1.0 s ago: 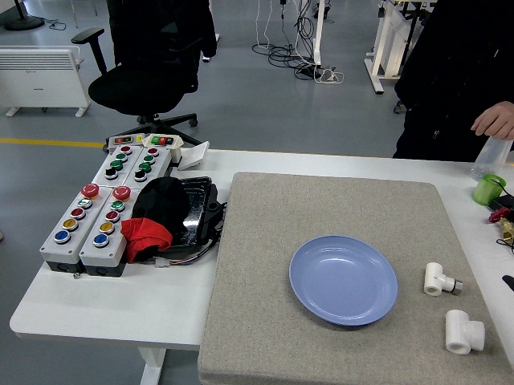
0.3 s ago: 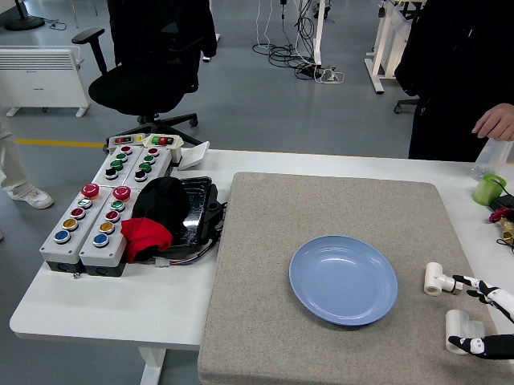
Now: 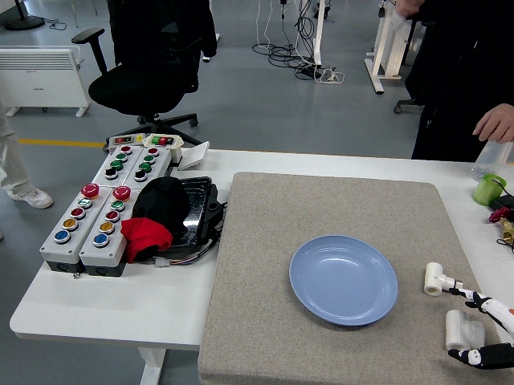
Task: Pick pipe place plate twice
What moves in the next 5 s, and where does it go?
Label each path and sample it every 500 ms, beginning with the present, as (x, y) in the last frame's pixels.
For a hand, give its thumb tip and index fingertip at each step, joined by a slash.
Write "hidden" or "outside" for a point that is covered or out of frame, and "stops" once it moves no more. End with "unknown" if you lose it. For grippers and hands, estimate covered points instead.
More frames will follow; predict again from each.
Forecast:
large white pipe tee fitting: (463, 332) (463, 332) (464, 330) (457, 314) (373, 265) (320, 260) (310, 272) stops
black and white robot hand: (448, 352)/(449, 290) (448, 358)/(446, 301) (451, 351)/(444, 306) (440, 334)/(437, 292) (357, 286)/(352, 245) (306, 279)/(303, 241) (308, 263)/(316, 207) (393, 225)/(412, 172) (422, 262)/(441, 213) (418, 284)/(434, 235) (418, 287)/(428, 244)
left hand of person in black: (406, 16)/(397, 12) (420, 95)/(414, 99) (401, 106)/(394, 111) (391, 89)/(380, 93) (381, 99)/(373, 104) (384, 95)/(375, 102) (385, 96)/(377, 101) (366, 6)/(357, 6) outside outside outside
right hand of person in black: (482, 130)/(473, 134) (478, 123)/(465, 124) (493, 105)/(487, 106) outside (478, 141)/(480, 147) (479, 144)/(484, 147) (473, 145)/(478, 149) (452, 150)/(459, 155) (415, 143)/(420, 150) (434, 139)/(440, 146) (443, 103)/(448, 110)
left hand of person in white: outside outside outside outside outside (6, 43)/(10, 52) (48, 32)/(48, 52) (56, 35)/(56, 54) (62, 27)/(63, 47) (66, 26)/(66, 45) (66, 26)/(67, 46)
right hand of person in white: outside outside outside outside outside outside (48, 28)/(54, 43) (55, 30)/(62, 45) (62, 23)/(68, 38) (67, 19)/(71, 36) (67, 22)/(71, 37)

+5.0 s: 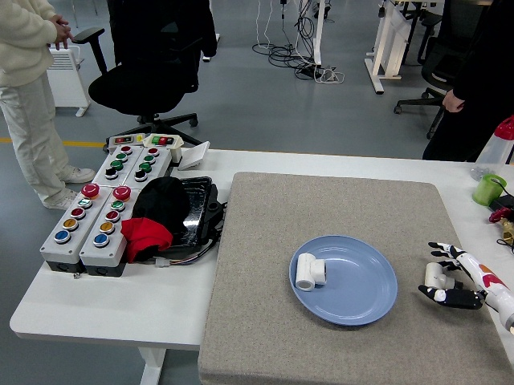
small white pipe fitting with metal end: (440, 281) (445, 280) (444, 271) (398, 264) (366, 279) (359, 282) stops
black and white robot hand: (418, 287)/(428, 244) (428, 294)/(428, 259) (426, 282)/(426, 256) (381, 276)/(382, 241) (351, 290)/(358, 238) (389, 240)/(416, 192) outside outside outside outside outside
left hand of person in black: outside outside outside outside outside (354, 33)/(348, 36) (366, 66)/(359, 69) (367, 107)/(360, 110) (383, 126)/(375, 129) (398, 113)/(390, 119) outside
right hand of person in black: (443, 103)/(448, 110) (413, 93)/(418, 100) (365, 67)/(369, 75) (359, 54)/(363, 61) (368, 41)/(372, 47) (407, 73)/(413, 76) (444, 92)/(449, 94) (476, 116)/(480, 118) (484, 132)/(490, 135) outside (492, 156)/(498, 159)
left hand of person in white: (66, 26)/(67, 46) (60, 28)/(59, 48) (35, 34)/(34, 51) (15, 35)/(16, 53) outside outside outside outside outside outside outside
right hand of person in white: (67, 22)/(71, 37) (61, 25)/(65, 39) (34, 30)/(40, 43) (14, 31)/(22, 43) outside outside outside outside outside outside outside

